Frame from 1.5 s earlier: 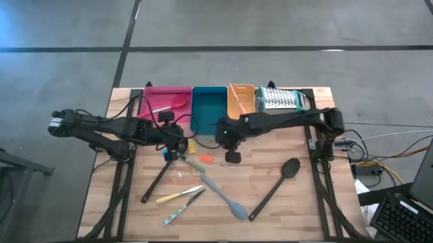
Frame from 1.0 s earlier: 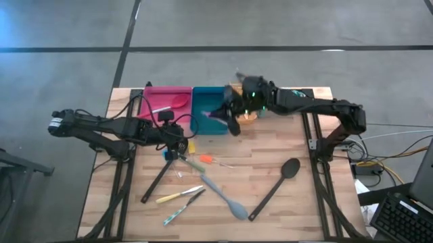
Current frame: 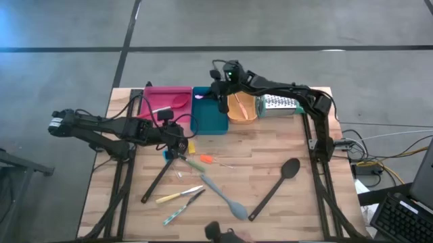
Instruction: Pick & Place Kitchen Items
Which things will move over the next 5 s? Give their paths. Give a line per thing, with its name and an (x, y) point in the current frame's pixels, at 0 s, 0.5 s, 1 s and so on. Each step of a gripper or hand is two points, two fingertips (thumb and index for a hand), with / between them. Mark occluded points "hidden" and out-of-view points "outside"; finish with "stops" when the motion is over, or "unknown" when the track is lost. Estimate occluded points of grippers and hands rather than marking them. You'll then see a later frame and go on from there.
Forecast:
pink silicone brush with clear handle: (210, 97) (210, 101) (211, 106) (211, 111) stops
human hand on the right: (235, 241)/(239, 232) (229, 239)/(235, 232) (223, 238)/(231, 232) (216, 236)/(227, 232) outside outside outside outside outside outside outside
robot's left gripper: (183, 129)/(184, 137) (182, 126)/(184, 133) (181, 126)/(182, 134) (181, 126)/(182, 134) (181, 126)/(183, 134) (181, 125)/(182, 132) (180, 125)/(181, 132) (179, 129)/(179, 136) (176, 135)/(176, 143) (182, 146)/(181, 153) (187, 156)/(185, 163)
robot's right gripper: (202, 98)/(202, 97) (203, 106)/(203, 106) (206, 116)/(206, 116) (205, 116)/(205, 115) (203, 115)/(200, 111) (207, 117)/(206, 113) (228, 132)/(228, 131) (242, 152)/(241, 152) (234, 161)/(234, 161) (235, 163)/(235, 163) (247, 163)/(247, 162)

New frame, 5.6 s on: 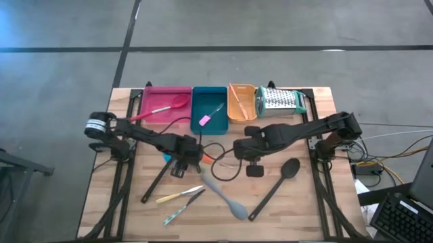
green-handled knife: (191, 162) (194, 159) (197, 152) (205, 141) (213, 130) (219, 125) (224, 120) (231, 119) (233, 117) (241, 100) (237, 90)
robot's left gripper: (190, 158)/(187, 165) (189, 160)/(188, 161) (189, 154)/(188, 156) (206, 145)/(205, 147) (218, 127)/(218, 129) (223, 124)/(224, 126) (230, 116)/(230, 118) (237, 117)/(238, 119) (231, 114)/(233, 120) (210, 103)/(213, 110) (200, 103)/(203, 110)
robot's right gripper: (245, 155)/(245, 155) (246, 154)/(246, 154) (246, 154)/(246, 154) (243, 146)/(243, 145) (234, 142)/(235, 141) (232, 127)/(235, 122) (231, 122)/(236, 114) (233, 116)/(235, 112) (234, 113)/(235, 112) (237, 91)/(237, 90) (230, 86)/(231, 85)

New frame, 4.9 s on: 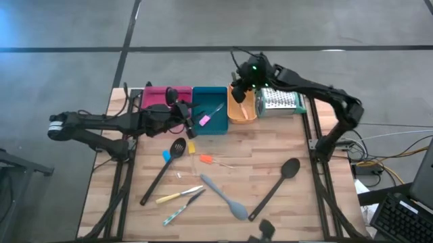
green-handled knife: (237, 88) (238, 94) (240, 98) stops
robot's left gripper: (200, 103)/(204, 110) (198, 104)/(202, 111) (198, 104)/(202, 111) (198, 104)/(201, 110) (198, 104)/(201, 110) (198, 104)/(201, 110) (198, 104)/(201, 110) (198, 104)/(201, 111) (192, 110)/(195, 117) (184, 113)/(186, 119) (177, 132)/(179, 138)
robot's right gripper: (231, 85)/(232, 84) (231, 91)/(231, 90) (232, 94)/(233, 94) (232, 94)/(233, 93) (232, 94)/(234, 93) (231, 90)/(234, 88) (228, 105)/(229, 103) (214, 120)/(215, 119) (210, 135)/(210, 133) (216, 156)/(215, 152) (235, 141)/(236, 137)

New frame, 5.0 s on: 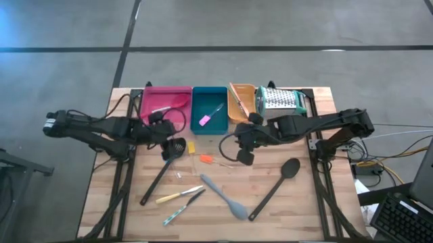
black slotted spoon: (164, 170) (164, 170) (164, 170) (164, 170) (163, 170) (162, 168) (176, 159) (174, 129) (163, 107) (158, 105) (155, 107)
robot's left gripper: (177, 132)/(179, 138) (159, 154)/(163, 159) (158, 162)/(162, 166) (159, 165)/(163, 169) (162, 168)/(166, 172) (163, 169)/(165, 171) (179, 161)/(180, 164) (177, 126)/(178, 130) (162, 106)/(163, 109) (157, 101)/(158, 104) (157, 107)/(158, 109)
robot's right gripper: (235, 141)/(236, 137) (246, 136)/(247, 134) (246, 134)/(246, 133) (245, 134)/(246, 131) stops

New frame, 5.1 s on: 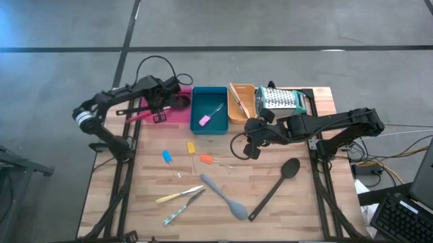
robot's left gripper: (155, 106)/(155, 109) (154, 106)/(155, 108) (155, 111)/(156, 113) (150, 104)/(153, 111) (152, 92)/(156, 99) (161, 84)/(167, 90) (169, 91)/(174, 98) (179, 103)/(184, 110) (185, 115)/(189, 123) (184, 122)/(187, 130) (185, 124)/(188, 133)

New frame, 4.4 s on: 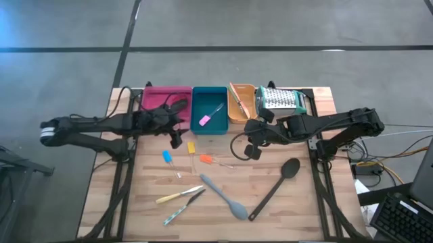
robot's left gripper: (185, 121)/(188, 129) (184, 125)/(187, 133) (186, 123)/(189, 132) (187, 125)/(189, 134) (190, 130)/(192, 136) stops
robot's right gripper: (244, 134)/(246, 130) (244, 138)/(246, 133) (244, 138)/(246, 132) (244, 138)/(245, 133) (244, 144)/(244, 142) (247, 143)/(247, 142) (247, 145)/(247, 141) (246, 145)/(247, 140) stops

